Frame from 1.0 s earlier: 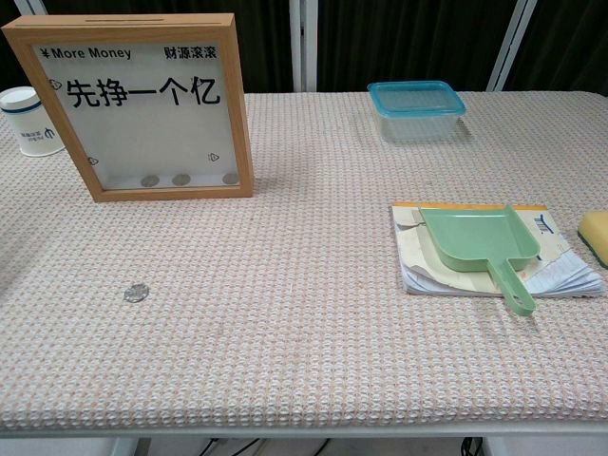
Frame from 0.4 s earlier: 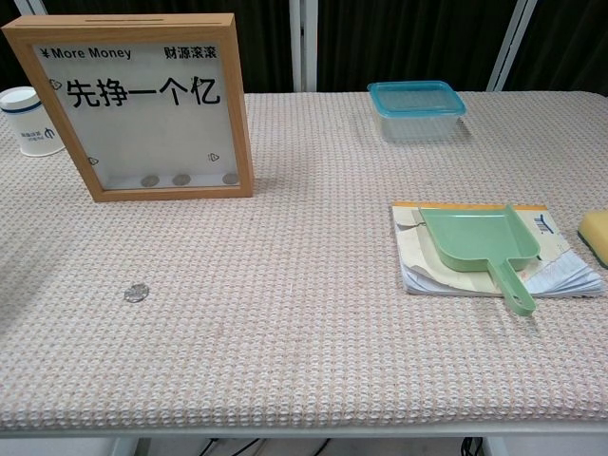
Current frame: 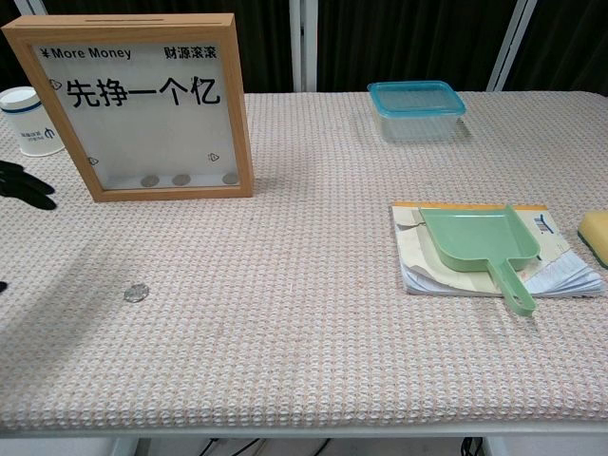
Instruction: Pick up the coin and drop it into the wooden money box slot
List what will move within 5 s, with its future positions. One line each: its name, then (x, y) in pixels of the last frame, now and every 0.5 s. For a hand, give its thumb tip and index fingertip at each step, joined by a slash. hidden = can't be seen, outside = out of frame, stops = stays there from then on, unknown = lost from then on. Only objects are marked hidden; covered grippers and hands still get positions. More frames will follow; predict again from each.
black and silver robot hand: (6, 285)/(54, 207) (111, 318)/(150, 266) (115, 317)/(143, 277) (118, 317)/(143, 279) (119, 316)/(139, 284) (122, 313)/(140, 289) (128, 308)/(144, 290) (135, 301)/(145, 291) (142, 299)/(147, 286) (143, 298)/(143, 283) (140, 293)/(138, 284)

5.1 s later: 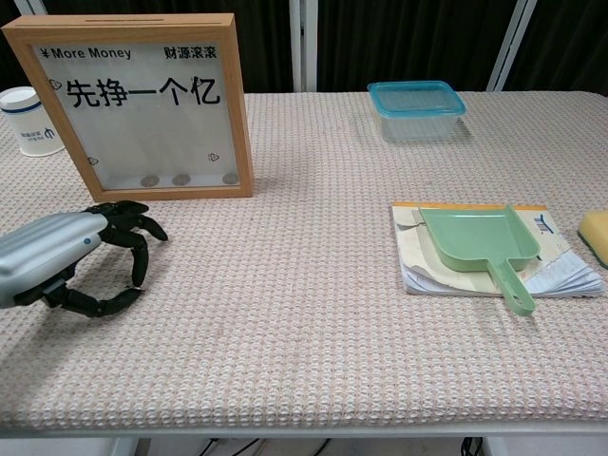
silver coin: (136, 288) (99, 251) (45, 180) hidden hidden hidden (118, 10) (131, 63) (155, 162) (156, 180) (156, 180)
black and silver robot hand: (140, 292)/(137, 285) (102, 255)/(100, 247) (50, 184)/(47, 177) outside outside outside (116, 8)/(123, 8) (118, 13)/(124, 12) outside outside outside

